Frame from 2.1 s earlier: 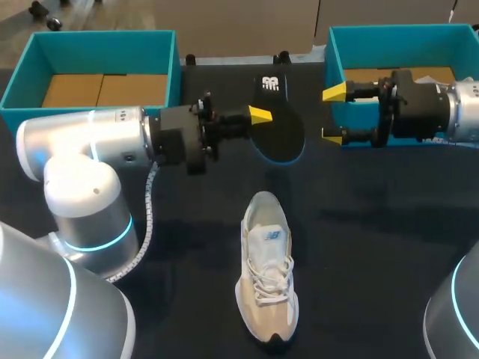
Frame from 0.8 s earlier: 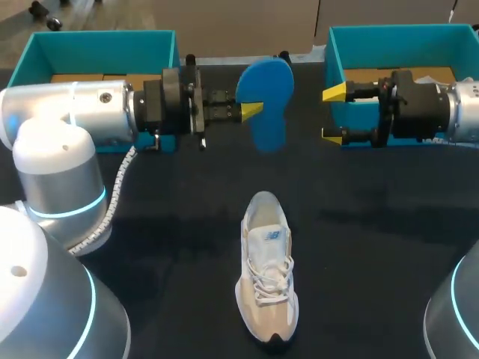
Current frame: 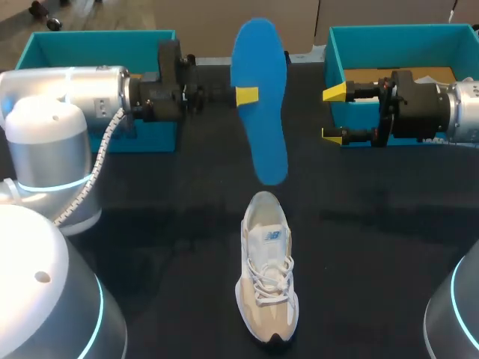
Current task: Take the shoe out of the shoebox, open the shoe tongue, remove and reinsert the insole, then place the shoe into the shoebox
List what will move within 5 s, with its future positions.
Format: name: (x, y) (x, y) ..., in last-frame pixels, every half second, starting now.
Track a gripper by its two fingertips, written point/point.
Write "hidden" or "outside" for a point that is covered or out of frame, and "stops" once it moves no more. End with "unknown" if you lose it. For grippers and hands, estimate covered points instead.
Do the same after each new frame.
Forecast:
black and blue insole: (261, 98) (259, 119) (260, 132) (261, 144) (262, 144) (265, 143) stops
robot's left gripper: (257, 92)/(257, 93) (254, 108)/(254, 107) (253, 118)/(254, 116) (254, 124)/(254, 122) (254, 124)/(254, 122) (257, 123)/(257, 121) stops
robot's right gripper: (322, 99)/(322, 131) (323, 99)/(322, 131) (323, 99)/(322, 131) (320, 98)/(323, 128) (306, 72)/(326, 100) (276, 65)/(314, 85) (250, 69)/(297, 82) (222, 83)/(275, 87) (226, 83)/(279, 89) (258, 79)/(308, 96) (268, 73)/(310, 101)

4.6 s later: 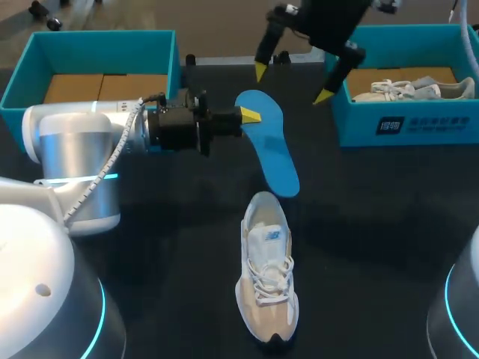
black and blue insole: (267, 141) (267, 141) (267, 141) (265, 139) (256, 121) (248, 104) (240, 97) (239, 95) (228, 108) (228, 117) (236, 119)
robot's left gripper: (259, 121)/(259, 118) (259, 121)/(259, 118) (259, 121)/(259, 118) (259, 119)/(259, 117) (246, 102)/(246, 101) (242, 95)/(242, 95) (238, 96)/(238, 98) (237, 98)/(238, 101) (219, 112)/(218, 116) (225, 119)/(224, 122) (232, 121)/(231, 123)
robot's right gripper: (261, 80)/(311, 99) (271, 75)/(311, 104) (272, 85)/(299, 120) (276, 87)/(290, 126) (282, 90)/(286, 130) stops

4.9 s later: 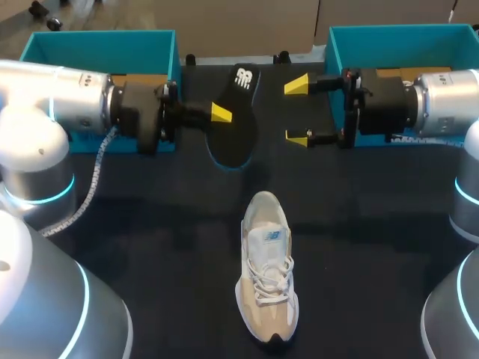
black and blue insole: (234, 120) (242, 118) (241, 117) (239, 119) (243, 120) (243, 119) (243, 118) (242, 118) (242, 118) (243, 120) (248, 123)
robot's left gripper: (230, 119)/(230, 121) (239, 124)/(239, 126) (237, 120)/(237, 122) (235, 120)/(235, 123) (239, 120)/(239, 123) (239, 119)/(239, 121) (239, 119)/(239, 121) (239, 119)/(239, 121) (239, 119)/(239, 121) (239, 118)/(239, 123) (221, 106)/(213, 137)
robot's right gripper: (284, 93)/(286, 133) (284, 93)/(286, 133) (272, 112)/(274, 147) (263, 116)/(266, 150) (241, 121)/(245, 147) (240, 124)/(243, 138) (242, 127)/(244, 138) (245, 132)/(246, 138) (245, 130)/(246, 137) (243, 133)/(244, 135) (250, 133)/(250, 134)

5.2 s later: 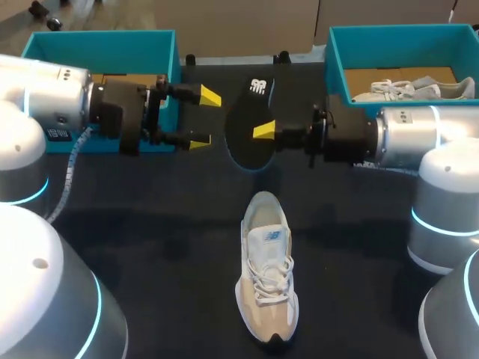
black and blue insole: (251, 124) (260, 123) (269, 122) (276, 124) (277, 129) (274, 132) (271, 135) (268, 140) (266, 146) (273, 156) (276, 158)
robot's left gripper: (219, 104)/(210, 139) (202, 105)/(189, 148) (201, 111)/(176, 152) (206, 137)/(182, 178) (212, 152)/(194, 194) (215, 180)/(204, 220) (211, 185)/(200, 225) (217, 193)/(207, 231) (223, 195)/(214, 232) (231, 204)/(227, 241) (233, 208)/(230, 244)
robot's right gripper: (253, 135)/(254, 137) (265, 134)/(265, 135) (277, 138)/(277, 139) (278, 145)/(278, 145) (279, 153)/(279, 154) (273, 166)/(274, 166) (270, 167)/(270, 167) (267, 173)/(268, 173) (265, 174)/(265, 174) (271, 184)/(271, 183) (272, 186)/(273, 185)

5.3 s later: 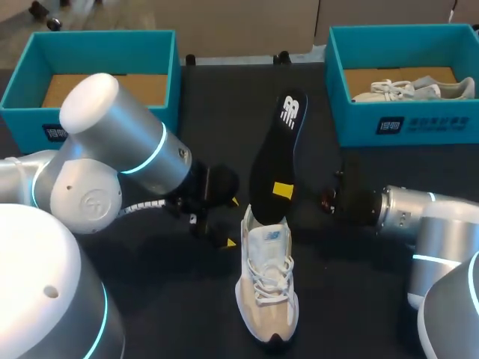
black and blue insole: (277, 159) (276, 162) (274, 167) (272, 180) (269, 193) (267, 200) (265, 197) (264, 194) (264, 197) (264, 203) (264, 208)
robot's right gripper: (274, 188)/(274, 188) (273, 191)/(273, 191) (272, 196)/(272, 196) (270, 213)/(270, 212) (268, 228)/(268, 227) (266, 231)/(267, 230) (264, 225)/(265, 223) (260, 222)/(260, 218) (256, 208)/(257, 204) (252, 201)/(252, 200) (253, 213)/(253, 213)

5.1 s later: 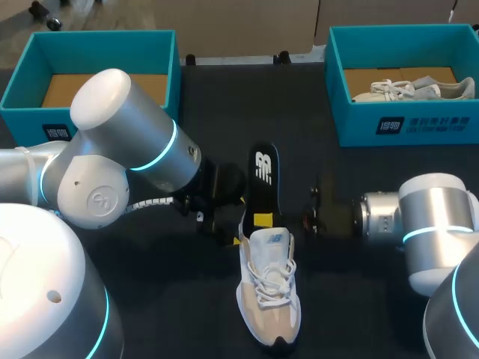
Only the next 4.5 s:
black and blue insole: (264, 209) (264, 215) (264, 220) (265, 221) (265, 245) (266, 245) (266, 250) (266, 260) (267, 266) (267, 268)
robot's right gripper: (254, 218)/(254, 218) (255, 231)/(256, 230) (251, 221)/(252, 217) (253, 207)/(253, 207) (252, 232)/(253, 232) (251, 226)/(253, 222) (254, 208)/(254, 207) (253, 229)/(253, 229) (251, 219)/(253, 215) (255, 210)/(256, 210)

